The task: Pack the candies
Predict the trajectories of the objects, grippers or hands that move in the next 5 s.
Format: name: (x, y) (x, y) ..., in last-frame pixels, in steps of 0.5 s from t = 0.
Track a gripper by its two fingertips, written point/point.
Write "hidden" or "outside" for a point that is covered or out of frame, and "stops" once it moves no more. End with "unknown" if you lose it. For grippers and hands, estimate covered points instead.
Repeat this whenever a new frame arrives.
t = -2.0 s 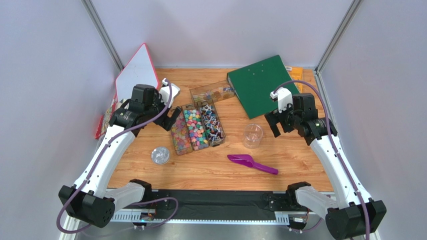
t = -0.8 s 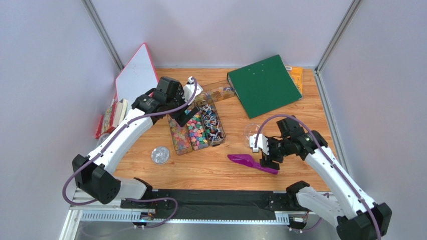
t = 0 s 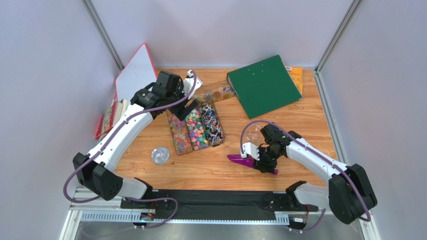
purple plastic scoop: (252, 164) (252, 160) (228, 116) (228, 112) (228, 112) (229, 113) (230, 114) (229, 114) (228, 112) (229, 103) (232, 102)
robot's left gripper: (176, 100)/(188, 113) (178, 101)/(190, 113) (198, 83)/(203, 89) (201, 102)/(204, 109) (205, 105)/(208, 112) (211, 103)/(213, 107) (211, 103)/(211, 103) (212, 104)/(212, 104) (212, 108)/(212, 108) (208, 90)/(208, 90) (211, 95)/(211, 95)
robot's right gripper: (262, 172)/(261, 162) (263, 164)/(263, 162) (240, 122)/(240, 119) (241, 121)/(241, 118) (239, 119)/(239, 117) (239, 121)/(238, 119) (240, 124)/(240, 121) (240, 124)/(240, 122) (242, 129)/(241, 115) (248, 118)/(258, 103) (238, 106)/(246, 88)

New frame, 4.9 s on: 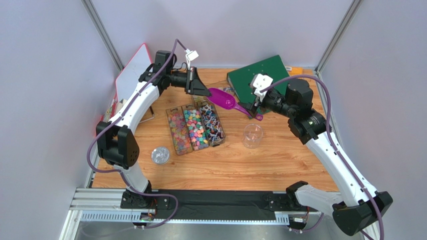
purple plastic scoop: (232, 102) (231, 102) (230, 103) (231, 103) (235, 101) (255, 91) (265, 96) (264, 102) (267, 106) (268, 110) (279, 106)
clear three-compartment candy box: (196, 128) (196, 128) (196, 128) (196, 128) (196, 128) (196, 128) (196, 128) (196, 128) (212, 128) (222, 126) (224, 123)
robot's left gripper: (211, 94)/(211, 94) (211, 95)/(211, 95) (211, 96)/(211, 96) (211, 96)/(211, 96) (211, 97)/(211, 97) (192, 88)/(198, 92) (189, 127)/(192, 134) (187, 138)/(187, 138) (205, 139)/(205, 139) (225, 125)/(225, 125) (226, 111)/(228, 120)
robot's right gripper: (239, 102)/(248, 84) (240, 118)/(246, 99) (236, 118)/(240, 104) (236, 117)/(239, 105) (239, 109)/(241, 105) (258, 100)/(261, 96) (269, 105)/(272, 102) (269, 110)/(272, 107) (271, 115)/(275, 112) (273, 119)/(277, 116) (285, 113)/(288, 110)

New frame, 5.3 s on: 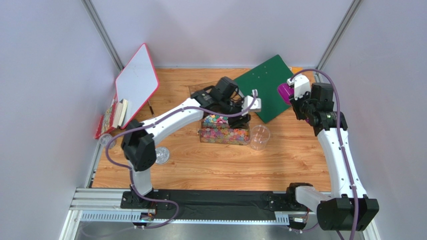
purple plastic scoop: (292, 101) (297, 106) (297, 109) (297, 111) (292, 113) (284, 115) (262, 115) (254, 119) (252, 124) (250, 128) (247, 131)
clear round jar: (260, 137) (260, 137) (256, 140) (251, 144) (230, 152) (225, 153) stops
robot's left gripper: (248, 120)/(248, 129) (264, 139)/(262, 149) (264, 140)/(263, 145) (249, 151)/(249, 151) (223, 165)/(223, 165) (223, 155)/(221, 163) (200, 110)/(204, 119) (191, 119)/(196, 125) (191, 130)/(196, 134) (195, 136)/(199, 139) (194, 136)/(198, 140)
robot's right gripper: (296, 109)/(300, 107) (302, 113)/(307, 111) (300, 117)/(305, 115) (301, 119)/(305, 117) (296, 120)/(301, 118) (290, 124)/(294, 121) (268, 117)/(268, 113) (263, 121)/(262, 117) (261, 129)/(261, 126) (261, 130)/(261, 126) (256, 133)/(257, 129)

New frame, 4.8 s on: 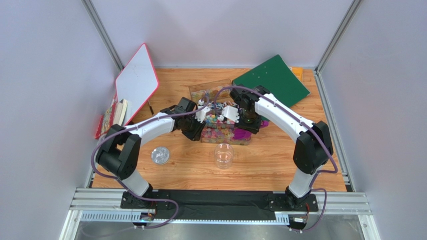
purple plastic scoop: (249, 130) (245, 132) (236, 132) (233, 134) (230, 135) (229, 133) (232, 124) (247, 136) (246, 138) stops
robot's left gripper: (196, 137)/(200, 140) (190, 131)/(194, 135) (182, 127)/(187, 131) (179, 127)/(184, 130) (177, 124)/(182, 128) (177, 119)/(182, 123) (176, 114)/(183, 120) (175, 111)/(189, 121) (178, 114)/(192, 122) (175, 111)/(190, 119) (173, 108)/(188, 117)
robot's right gripper: (256, 132)/(257, 128) (254, 134)/(255, 130) (244, 133)/(244, 129) (241, 136)/(241, 132) (241, 140)/(241, 137) (238, 139)/(238, 135) (242, 131)/(243, 127) (261, 140)/(260, 135) (267, 137)/(265, 133) (262, 133)/(260, 129) (259, 131)/(257, 127)

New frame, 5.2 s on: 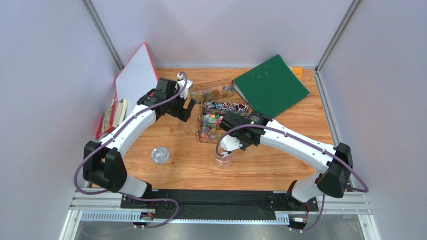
purple plastic scoop: (243, 140) (243, 138) (249, 125) (257, 108) (258, 106) (244, 99) (235, 98) (232, 96) (231, 98) (234, 100) (238, 108)
robot's left gripper: (174, 108)/(189, 116) (173, 106)/(189, 114) (177, 107)/(191, 115) (179, 107)/(193, 114) (178, 110)/(192, 118) (192, 102)/(192, 102) (207, 101)/(207, 101) (211, 103)/(211, 103) (210, 100)/(210, 100) (211, 103)/(211, 103) (191, 101)/(191, 101)
robot's right gripper: (259, 131)/(256, 127) (257, 131)/(254, 127) (265, 99)/(264, 95) (268, 105)/(267, 102) (271, 102)/(270, 98) (256, 94)/(255, 90) (246, 95)/(245, 91) (243, 96)/(243, 92) (241, 98)/(240, 94) (239, 100)/(239, 95) (246, 112)/(246, 108)

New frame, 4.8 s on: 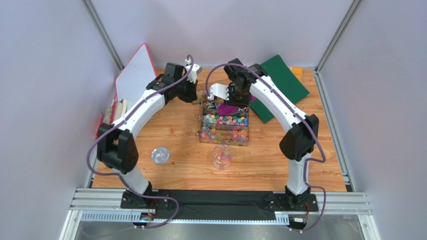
purple plastic scoop: (236, 105) (242, 113) (249, 114) (244, 117) (236, 117) (230, 117) (226, 118) (227, 120) (230, 124) (235, 123) (246, 130)
robot's left gripper: (197, 99)/(197, 99) (189, 114)/(189, 114) (191, 126)/(191, 126) (197, 129)/(197, 129) (200, 128)/(200, 128) (201, 127)/(201, 127) (197, 126)/(198, 126) (192, 119)/(197, 121) (184, 106)/(190, 109) (171, 90)/(185, 98) (175, 111)/(175, 111)
robot's right gripper: (242, 106)/(241, 102) (249, 116)/(249, 112) (257, 114)/(258, 110) (256, 116)/(256, 112) (250, 119)/(250, 115) (242, 120)/(242, 116) (237, 122)/(237, 119) (236, 124)/(237, 121) (239, 130)/(240, 127) (243, 124)/(244, 121) (259, 142)/(259, 138)

